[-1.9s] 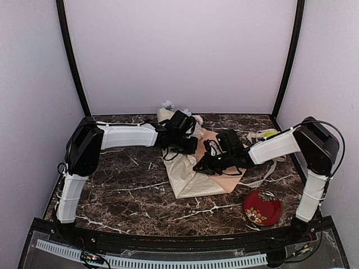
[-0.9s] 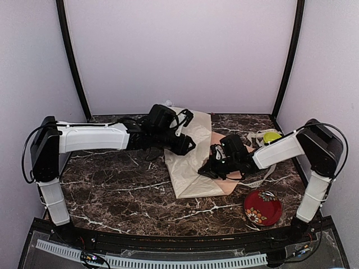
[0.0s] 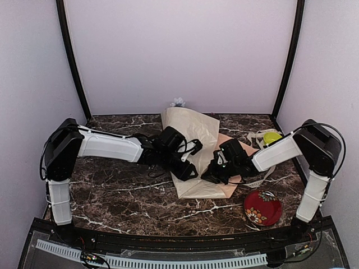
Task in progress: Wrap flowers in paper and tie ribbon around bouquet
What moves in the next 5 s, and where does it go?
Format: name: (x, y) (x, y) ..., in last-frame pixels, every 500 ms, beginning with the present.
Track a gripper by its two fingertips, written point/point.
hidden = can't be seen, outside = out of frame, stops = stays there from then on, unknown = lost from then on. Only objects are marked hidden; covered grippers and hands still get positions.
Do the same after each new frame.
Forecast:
robot's left gripper: (189, 169)/(196, 175) (174, 144)/(182, 147) (154, 131)/(163, 132) (145, 123)/(153, 124) (178, 154)/(187, 159) (178, 173)/(185, 180) (180, 175)/(186, 182) (180, 176)/(187, 184) (180, 179)/(186, 186) stops
robot's right gripper: (202, 177)/(202, 177) (202, 177)/(202, 177) (201, 177)/(201, 177) (201, 178)/(201, 178) (200, 178)/(201, 178) (200, 178)/(202, 179) (207, 137)/(220, 145) (202, 142)/(207, 146) (207, 144)/(207, 144) (212, 143)/(217, 146) (224, 170)/(236, 175)

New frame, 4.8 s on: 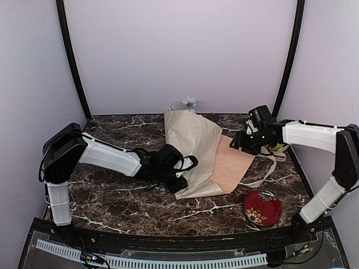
cream and peach wrapping paper: (204, 154) (204, 154) (204, 154) (204, 153) (203, 152) (203, 151) (198, 150) (193, 149) (197, 150) (204, 152) (202, 150)
robot's right gripper: (230, 145)/(241, 150) (211, 180)/(223, 192) (203, 191)/(212, 204) (214, 194)/(214, 194) (212, 182)/(212, 182) (203, 180)/(203, 180) (196, 186)/(196, 186) (195, 189)/(198, 186) (195, 178)/(211, 182) (208, 191)/(217, 196) (212, 186)/(213, 186)

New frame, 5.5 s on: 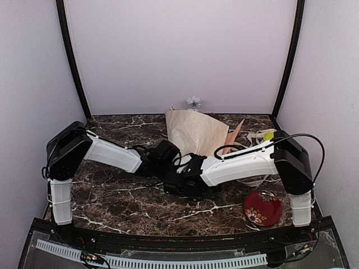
cream and peach wrapping paper: (200, 149) (195, 148) (193, 149) (190, 149) (187, 149) (188, 149) (186, 148) (187, 148) (190, 150) stops
robot's left gripper: (185, 179)/(191, 187) (185, 179)/(190, 186) (184, 180)/(189, 187) (177, 174)/(183, 180) (177, 172)/(183, 177) (179, 171)/(185, 176) (178, 166)/(184, 171) (185, 159)/(189, 165) (185, 170)/(191, 177) stops
robot's right gripper: (210, 183)/(210, 183) (210, 178)/(210, 178) (203, 187)/(203, 187) (201, 192)/(201, 192) (202, 192)/(202, 192) (199, 189)/(199, 189) (199, 192)/(199, 192) (200, 193)/(200, 193) (200, 187)/(200, 187) (199, 183)/(199, 183) (195, 185)/(195, 185)

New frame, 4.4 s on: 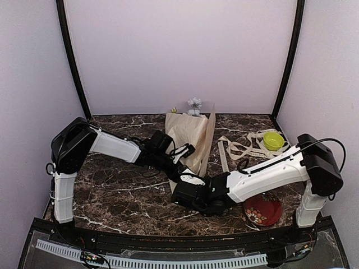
cream and peach wrapping paper: (190, 151) (191, 151) (193, 151) (197, 153) (198, 155) (197, 155) (191, 156) (189, 156) (188, 156) (187, 156) (185, 157)
robot's left gripper: (185, 171)/(191, 179) (185, 171)/(191, 178) (184, 170)/(190, 177) (183, 170)/(190, 176) (183, 169)/(189, 176) (183, 169)/(190, 176) (183, 168)/(190, 176) (184, 172)/(189, 179) (175, 154)/(180, 159) (171, 155)/(180, 158) (171, 156)/(180, 158)
robot's right gripper: (200, 184)/(200, 184) (196, 186)/(196, 186) (193, 189)/(193, 188) (197, 182)/(215, 172) (220, 159)/(232, 161) (223, 150)/(224, 150) (195, 149)/(195, 149) (198, 150)/(198, 150) (197, 159)/(197, 159) (194, 160)/(194, 159) (182, 159)/(182, 158)

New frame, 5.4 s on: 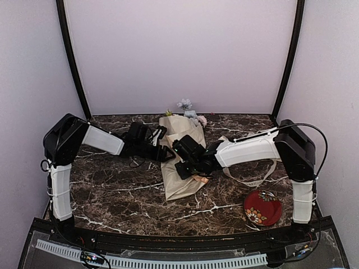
bunch of artificial flowers: (186, 132) (186, 132) (186, 132) (186, 132) (185, 132) (183, 132) (180, 132) stops
robot's left gripper: (166, 154)/(175, 156) (160, 140)/(168, 141) (164, 134)/(172, 133) (171, 138)/(171, 138) (166, 145)/(166, 145) (162, 147)/(163, 147) (161, 148)/(162, 148) (162, 149)/(162, 149) (161, 149)/(162, 149) (162, 149)/(162, 149) (159, 151)/(165, 150)
robot's right gripper: (183, 168)/(183, 168) (182, 167)/(182, 167) (182, 167)/(182, 167) (182, 166)/(182, 166) (181, 161)/(202, 153) (187, 190)/(209, 187) (203, 188)/(204, 188) (209, 203)/(213, 200) (196, 191)/(207, 181) (198, 193)/(200, 191) (193, 197)/(195, 195)

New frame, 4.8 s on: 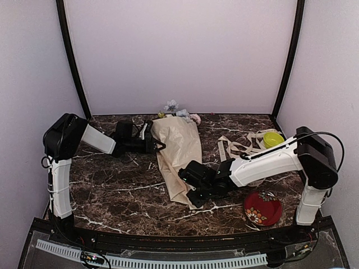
cream and peach wrapping paper: (179, 158) (179, 158) (178, 157) (175, 156) (173, 158) (172, 159) (172, 160) (172, 161) stops
robot's left gripper: (160, 147)/(165, 146) (166, 153)/(172, 153) (171, 140)/(171, 140) (161, 142)/(162, 142) (162, 152)/(162, 152) (162, 154)/(162, 154) stops
robot's right gripper: (193, 198)/(195, 196) (192, 197)/(195, 195) (189, 188)/(194, 185) (184, 172)/(190, 169) (176, 187)/(180, 183) (199, 201)/(202, 197) (163, 186)/(164, 184) (187, 216)/(188, 215) (178, 165)/(180, 163) (215, 145)/(220, 144) (219, 167)/(228, 165)

